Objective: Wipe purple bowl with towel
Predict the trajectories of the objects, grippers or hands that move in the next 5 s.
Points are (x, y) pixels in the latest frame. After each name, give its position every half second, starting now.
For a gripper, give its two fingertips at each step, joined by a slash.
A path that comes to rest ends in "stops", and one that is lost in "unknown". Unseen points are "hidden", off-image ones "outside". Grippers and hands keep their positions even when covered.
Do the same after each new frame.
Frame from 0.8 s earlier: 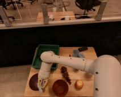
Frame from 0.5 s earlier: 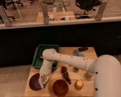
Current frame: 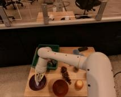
light grey towel: (38, 82) (35, 86) (37, 89) (40, 87) (39, 83) (34, 85) (34, 91) (40, 87) (38, 84) (35, 84) (37, 87)
robot's right gripper: (38, 81)/(37, 81) (33, 85)/(32, 85) (36, 91)/(35, 91) (41, 88)/(40, 88) (39, 84)/(38, 83) (34, 85)/(33, 85) (34, 91)/(33, 91) (40, 89)/(39, 89) (39, 82)/(38, 82) (33, 85)/(32, 85) (33, 91)/(32, 91)

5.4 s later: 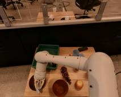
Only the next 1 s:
light grey towel: (38, 89) (39, 83) (36, 84)
robot's right gripper: (38, 90)/(37, 90) (41, 83)/(40, 83) (35, 84)/(34, 84)

